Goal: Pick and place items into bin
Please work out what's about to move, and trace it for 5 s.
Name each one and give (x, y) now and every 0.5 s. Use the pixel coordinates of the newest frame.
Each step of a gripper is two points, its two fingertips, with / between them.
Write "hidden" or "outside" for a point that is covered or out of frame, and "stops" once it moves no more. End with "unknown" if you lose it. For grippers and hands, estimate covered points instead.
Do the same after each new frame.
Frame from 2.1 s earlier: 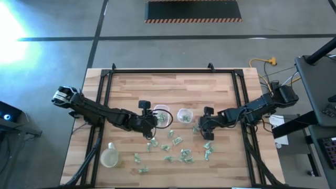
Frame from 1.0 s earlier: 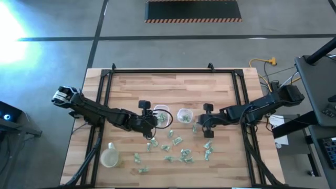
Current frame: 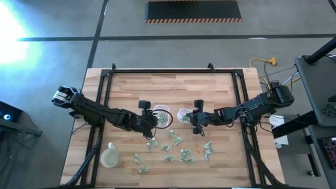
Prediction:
robot's left gripper: (157, 113)/(157, 118) (156, 113)/(156, 118) (156, 114)/(156, 118) (156, 127)/(156, 132) (157, 139)/(156, 143) (157, 139)/(155, 144) (156, 140)/(154, 144) (155, 141)/(155, 142) (157, 138)/(157, 138) (158, 120)/(158, 120) (160, 112)/(160, 112)
robot's right gripper: (187, 114)/(187, 114) (187, 114)/(187, 114) (187, 116)/(187, 113) (191, 121)/(191, 118) (195, 127)/(194, 124) stops

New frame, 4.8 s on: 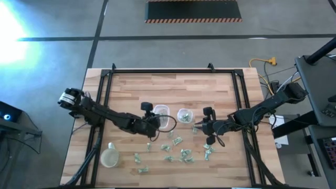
green wrapped candy: (195, 130) (195, 130) (195, 130) (195, 130) (195, 130) (195, 130) (194, 130) (195, 131) (192, 125) (187, 118) (185, 116)
robot's left gripper: (159, 114)/(159, 114) (161, 114)/(162, 115) (162, 112)/(162, 116) (163, 113)/(163, 118) (162, 117)/(163, 122) stops
robot's right gripper: (195, 126)/(195, 124) (195, 126)/(195, 124) (199, 130)/(199, 128) (197, 133)/(196, 129) (195, 133)/(195, 128) (195, 133)/(195, 128) (195, 132)/(195, 130) (196, 133)/(196, 133) (194, 130)/(194, 130) (187, 117)/(187, 117) (187, 115)/(187, 115)

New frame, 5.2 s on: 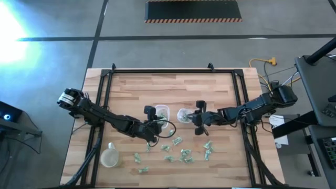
green wrapped candy: (171, 134) (171, 134) (171, 134) (171, 134) (171, 134) (171, 134) (171, 134) (171, 134) (170, 130) (164, 121) (162, 121)
robot's left gripper: (163, 117)/(163, 122) (162, 125)/(162, 130) (168, 137)/(166, 142) (172, 137)/(171, 142) (170, 136)/(169, 140) (170, 134)/(169, 139) (170, 134)/(169, 137) (169, 135)/(169, 135) (170, 125)/(170, 125) (161, 117)/(161, 117) (160, 116)/(160, 118)
robot's right gripper: (187, 116)/(187, 115) (187, 120)/(187, 116) (190, 125)/(189, 121) stops

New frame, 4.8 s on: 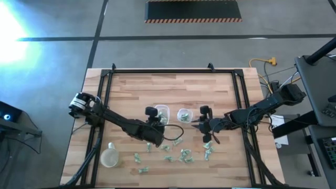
green wrapped candy: (177, 141) (177, 141) (177, 141) (177, 141) (177, 141) (177, 141) (178, 133) (180, 123) (183, 116) (185, 113) (186, 114)
robot's left gripper: (160, 117)/(160, 117) (160, 115)/(160, 119) (156, 121)/(156, 126) (145, 122)/(145, 128) stops
robot's right gripper: (192, 125)/(192, 122) (192, 134)/(191, 131) (185, 141)/(184, 138) (179, 144)/(177, 141) (179, 143)/(177, 139) (179, 141)/(179, 140) (176, 142)/(176, 142) (181, 123)/(181, 123) (186, 113)/(186, 113) (187, 113)/(188, 111) (188, 116)/(189, 113)

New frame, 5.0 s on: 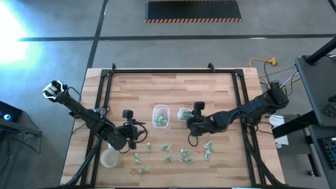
green wrapped candy: (149, 147) (149, 147) hidden hidden hidden hidden hidden (160, 120) (162, 116) stops
robot's left gripper: (145, 123)/(146, 129) (147, 142)/(146, 147) (153, 146)/(151, 151) (151, 145)/(150, 150) (149, 144)/(148, 149) (150, 145)/(150, 145) (156, 127)/(156, 127) (161, 115)/(161, 115) (162, 115)/(162, 115) stops
robot's right gripper: (188, 116)/(189, 113) (192, 128)/(192, 125) (194, 130)/(194, 128) (194, 130)/(194, 128) (193, 130)/(193, 128) (193, 130)/(193, 128) (193, 130)/(193, 128) (193, 130)/(193, 128) (194, 130)/(194, 128) (194, 130)/(195, 128) (201, 147)/(200, 143)

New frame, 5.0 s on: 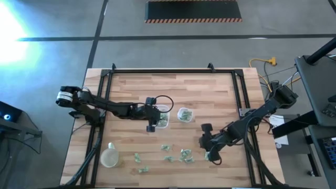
green wrapped candy: hidden (207, 145) (207, 144) (206, 144) (207, 143) (207, 143) (205, 138) (194, 119) (188, 113) (186, 114) (184, 115)
robot's right gripper: (201, 147)/(200, 143) (209, 146)/(209, 144) (209, 145)/(209, 142) (208, 144)/(208, 140) (207, 144)/(207, 139) (207, 142)/(207, 139) (203, 137)/(203, 137) (191, 118)/(191, 118) (187, 109)/(187, 109) (186, 113)/(186, 113) (185, 114)/(185, 114)

